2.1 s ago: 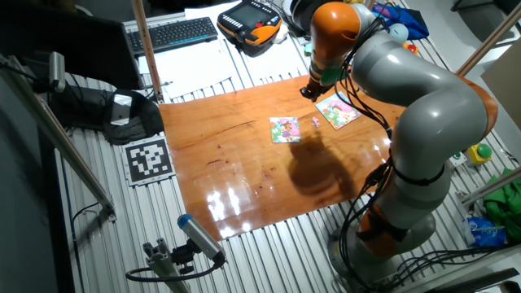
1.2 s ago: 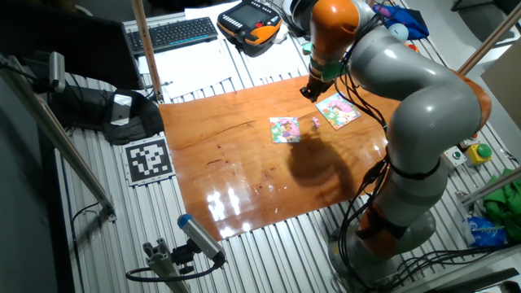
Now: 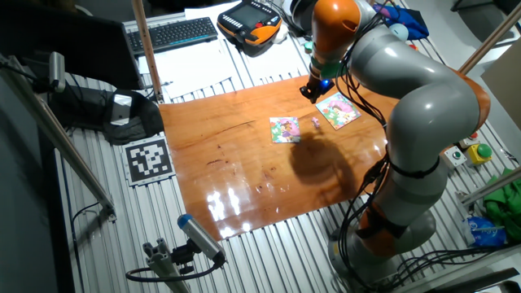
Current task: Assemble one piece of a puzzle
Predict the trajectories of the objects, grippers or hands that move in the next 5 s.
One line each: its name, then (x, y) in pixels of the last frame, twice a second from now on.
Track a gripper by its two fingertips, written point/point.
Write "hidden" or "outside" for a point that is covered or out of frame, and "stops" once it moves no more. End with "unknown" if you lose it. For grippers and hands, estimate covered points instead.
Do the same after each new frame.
gripper: (312, 102)/(312, 102) (312, 102)/(312, 102) (312, 103)/(312, 103) (311, 103)/(312, 103) (312, 103)/(312, 103) (312, 104)/(312, 104) (314, 105)/(314, 105) (314, 107)/(314, 107) (315, 112)/(315, 112) (317, 117)/(317, 117) (316, 120)/(316, 120)

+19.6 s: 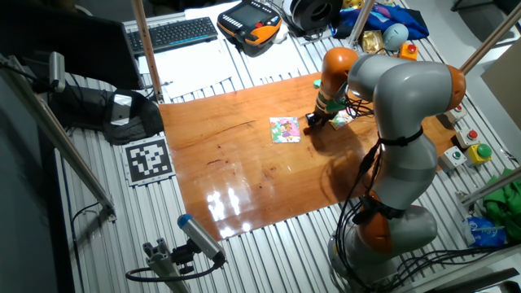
small pink puzzle piece: (316, 122) hidden hidden (317, 124) (317, 123) (312, 123) (304, 124) (297, 126) (293, 127) stops
gripper: (310, 127)/(320, 125) (311, 127)/(319, 125) (312, 127)/(318, 126) (313, 127)/(319, 126) (312, 125)/(318, 123) (307, 125)/(314, 124) (301, 124)/(307, 124) (293, 126)/(300, 126) (289, 127)/(295, 127) stops

